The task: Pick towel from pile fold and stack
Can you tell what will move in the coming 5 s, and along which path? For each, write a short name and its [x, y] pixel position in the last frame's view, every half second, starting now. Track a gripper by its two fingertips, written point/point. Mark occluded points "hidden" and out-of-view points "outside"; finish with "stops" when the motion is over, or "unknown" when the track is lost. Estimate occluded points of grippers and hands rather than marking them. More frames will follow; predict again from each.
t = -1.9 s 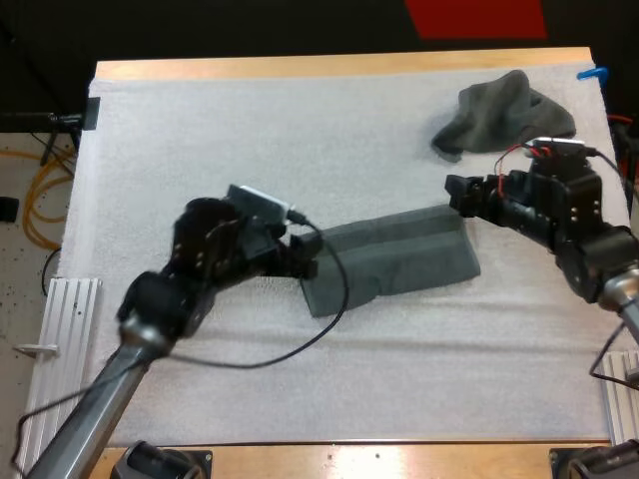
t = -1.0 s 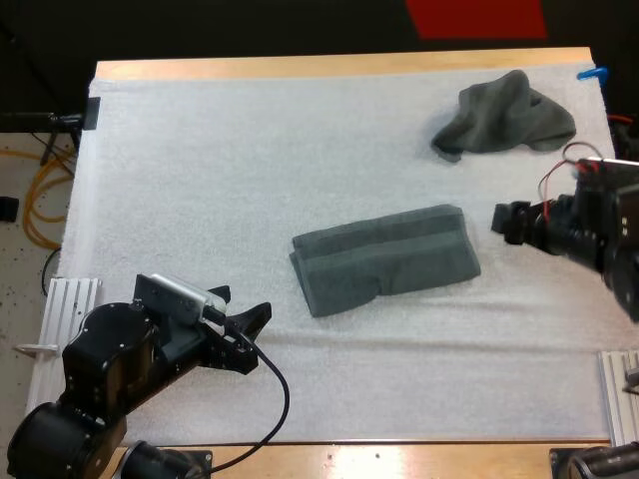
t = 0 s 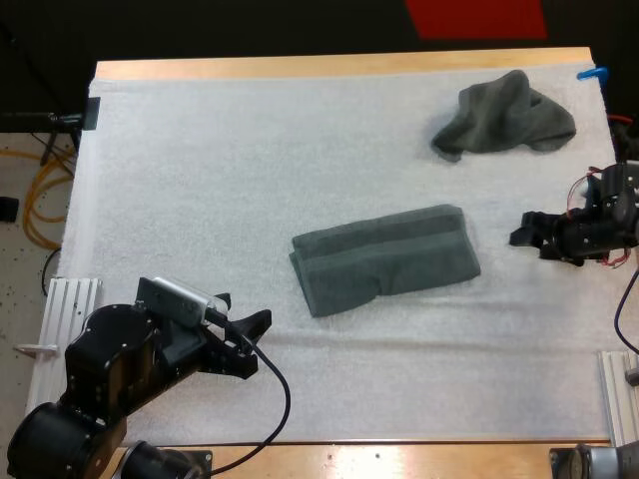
dark grey folded towel: [385, 258] [385, 258] [385, 258] [385, 259] [385, 259] [385, 260] [424, 258] [447, 256] [436, 259] [423, 264] [418, 266]
robot's right gripper: [521, 242]/[551, 245] [502, 241]/[533, 244] [462, 250]/[494, 250] [454, 255]/[483, 261] [437, 263]/[466, 268] [458, 267]/[460, 267] [512, 250]/[513, 250] [536, 241]/[537, 240] [448, 263]/[448, 263] [416, 277]/[416, 276] [399, 286]/[425, 272]

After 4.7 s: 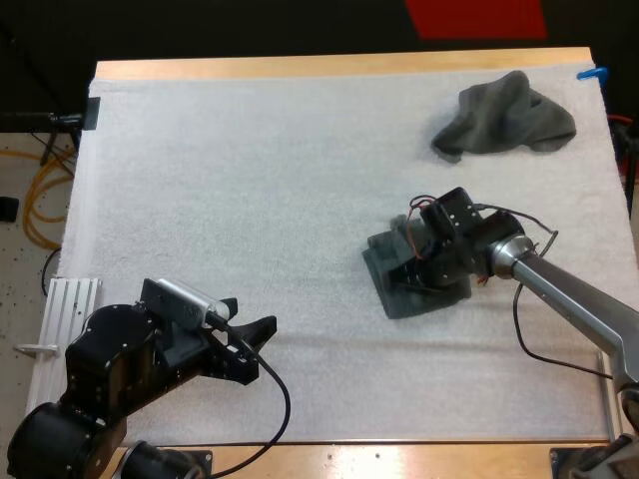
robot's left gripper: [239, 310]/[272, 321] [239, 310]/[272, 321] [239, 310]/[272, 321] [239, 310]/[272, 321] [239, 310]/[272, 321] [239, 310]/[272, 321] [241, 303]/[275, 307] [308, 251]/[341, 242] [368, 282]/[399, 262] [378, 280]/[409, 258] [393, 288]/[424, 265]
robot's right gripper: [413, 278]/[414, 278] [392, 279]/[430, 254] [372, 291]/[406, 268] [357, 312]/[391, 288] [358, 279]/[394, 248] [418, 276]/[465, 237] [456, 306]/[507, 265] stops

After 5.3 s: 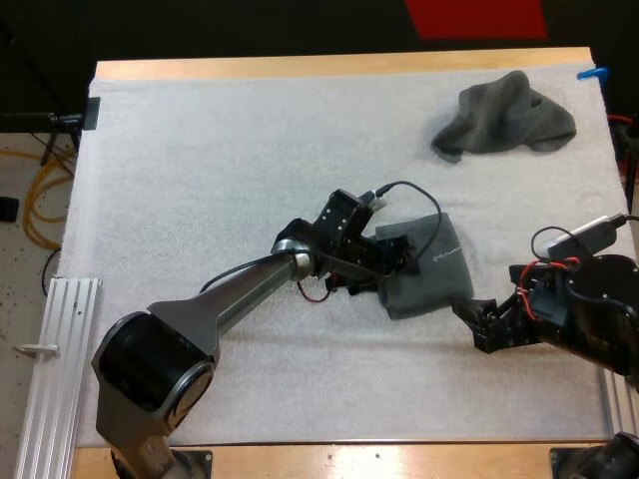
dark grey folded towel: [419, 265] [422, 265] [409, 272] [276, 237] [179, 234] [166, 240] stops
robot's left gripper: [400, 287]/[431, 264] [412, 281]/[419, 276] [394, 281]/[396, 280] [254, 222]/[256, 223] [154, 222]/[156, 222] [119, 218]/[151, 221] [100, 175]/[139, 174] [106, 160]/[147, 156] [97, 162]/[140, 159] [119, 199]/[166, 206] [64, 331]/[117, 334]
robot's right gripper: [456, 305]/[506, 262] [456, 305]/[506, 262] [456, 305]/[506, 262] [456, 305]/[506, 262] [456, 305]/[506, 262] [456, 305]/[506, 262] [456, 305]/[506, 262] [453, 254]/[506, 223] [580, 169]/outside [628, 206]/outside [618, 294]/outside

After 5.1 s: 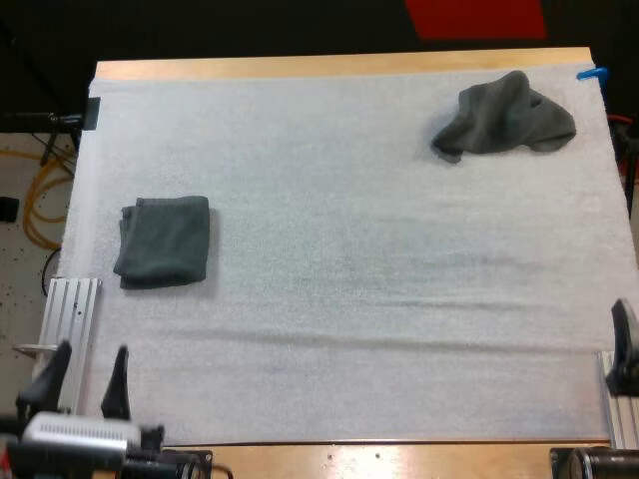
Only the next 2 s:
robot's left gripper: [63, 355]/[115, 358] [80, 414]/[127, 414] [109, 359]/[154, 361] [139, 335]/[179, 338] [139, 336]/[179, 339]
robot's right gripper: [617, 311]/outside [587, 346]/outside [581, 330]/outside [564, 331]/[636, 312] [560, 339]/[630, 320]

